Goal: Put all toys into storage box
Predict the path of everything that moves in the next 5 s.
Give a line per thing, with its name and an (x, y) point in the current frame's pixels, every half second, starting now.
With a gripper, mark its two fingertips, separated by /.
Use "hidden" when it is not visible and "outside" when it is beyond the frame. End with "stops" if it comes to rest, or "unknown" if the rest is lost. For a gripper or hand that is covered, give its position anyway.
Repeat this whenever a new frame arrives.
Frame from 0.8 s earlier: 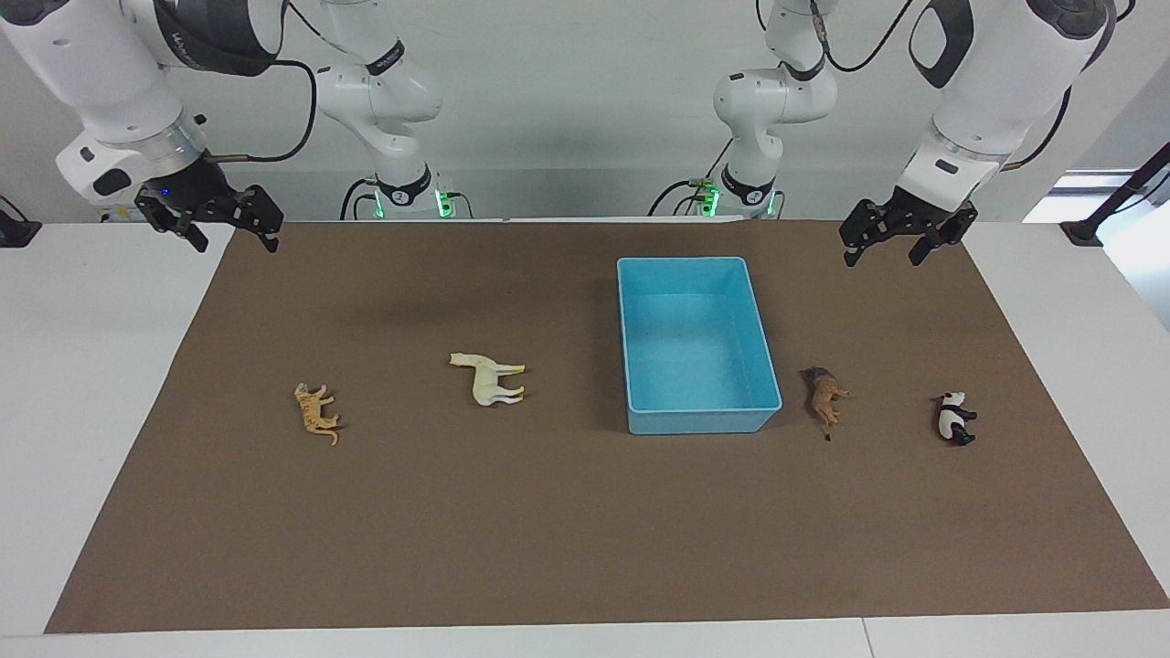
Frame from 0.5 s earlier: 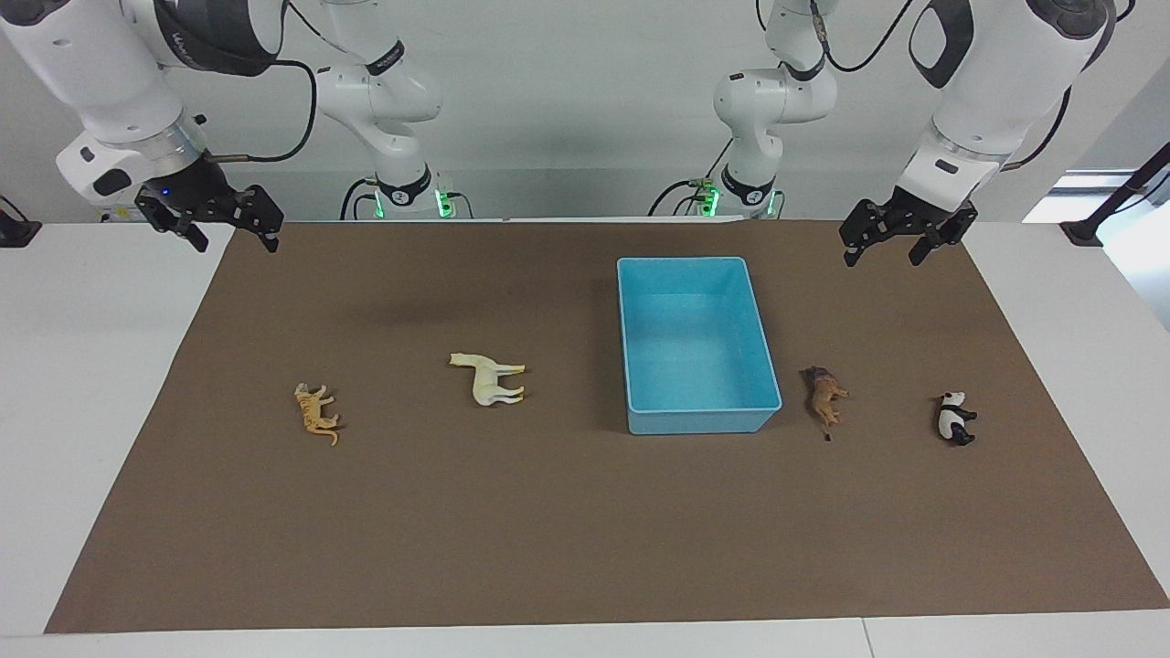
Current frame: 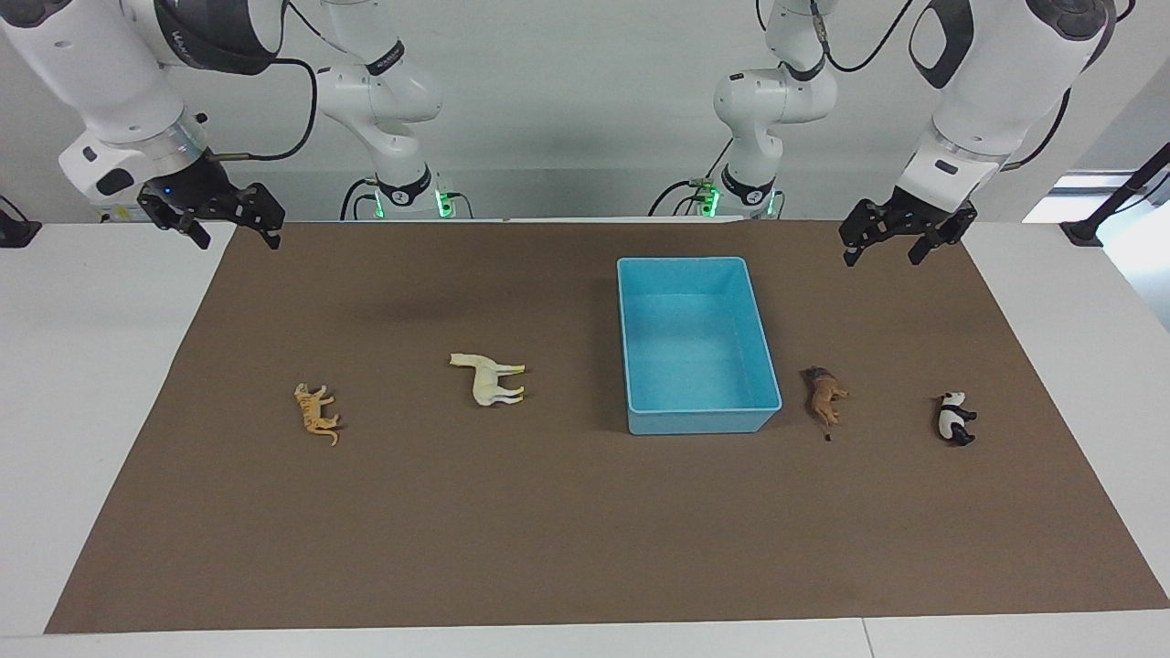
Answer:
orange toy tiger: (316, 411) (316, 411) (316, 411) (316, 411) (316, 412) (316, 413) (319, 415) (327, 410) (450, 343) (619, 305) (690, 318)
brown toy lion: (824, 395) (824, 395) (824, 395) (824, 395) (827, 396) (828, 396) (806, 376) (684, 373) stops
robot's left gripper: (853, 261)/(914, 258) (880, 301)/(937, 295) (839, 340)/(888, 334) (813, 367)/(861, 363) (804, 389)/(847, 384) (821, 389)/(843, 387) (783, 362)/(806, 357) (702, 352)/(742, 341) (865, 370)/(919, 363) (957, 387)/(1012, 388) (942, 404)/(986, 405)
robot's right gripper: (207, 244)/(273, 245) (225, 307)/(289, 302) (250, 387)/(310, 371) (276, 414)/(329, 388) (285, 430)/(336, 405) (290, 427)/(334, 405) (304, 421)/(322, 413) (306, 416)/(324, 408) (428, 340)/(448, 335) (615, 283)/(634, 282) (683, 324)/(700, 324)

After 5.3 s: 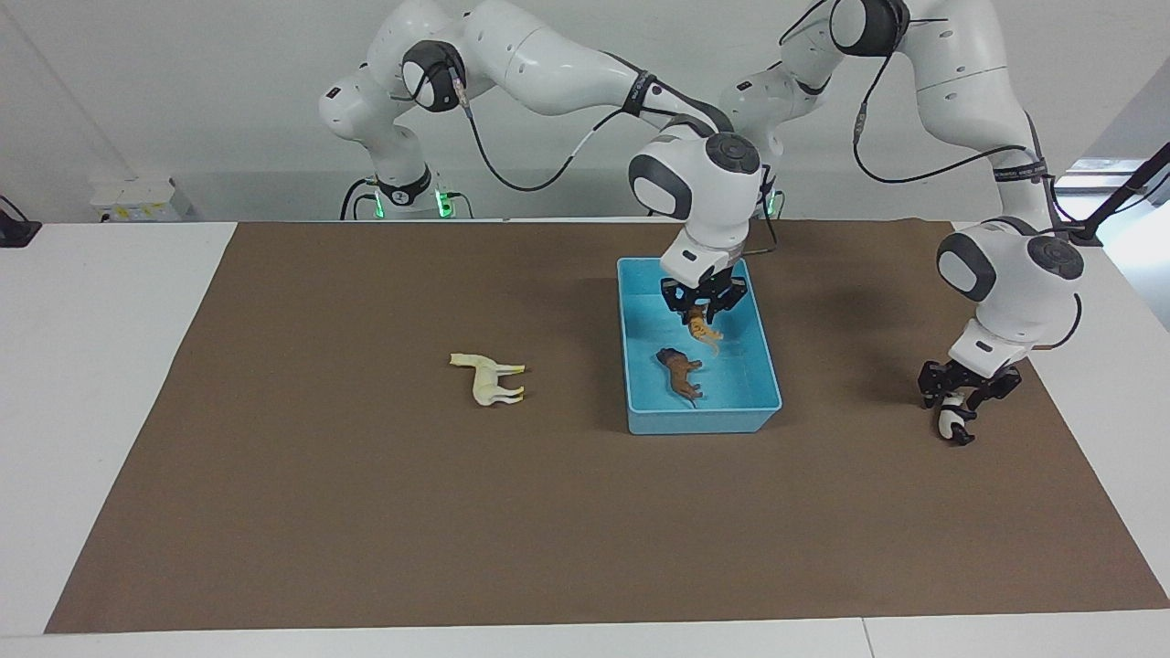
orange toy tiger: (702, 327) (695, 329) (693, 329) (688, 319) (680, 313) stops
cream toy horse: (488, 378) (488, 378) (488, 378) (488, 381) (490, 384) (502, 386) (547, 351) (650, 306) (683, 326) (660, 336) (656, 336)
black and white toy panda: (954, 419) (965, 417) (877, 395) (738, 358) (684, 345) (684, 345) (684, 345) (684, 346) (684, 347) (698, 342) (700, 342)
robot's left gripper: (935, 401)/(975, 403) (943, 400)/(961, 401) (885, 384)/(902, 382) (714, 350)/(737, 344) (757, 302)/(810, 285) (822, 238)/(883, 233) (845, 235)/(907, 232) (849, 246)/(910, 243) stops
robot's right gripper: (685, 323)/(707, 323) (639, 306)/(693, 312) (515, 339)/(576, 343) (465, 394)/(516, 393) (467, 399)/(516, 396) (484, 401)/(507, 400) (532, 356)/(556, 355) (675, 309)/(676, 309) (680, 340)/(690, 340) (639, 310)/(691, 318) (502, 292)/(568, 299)

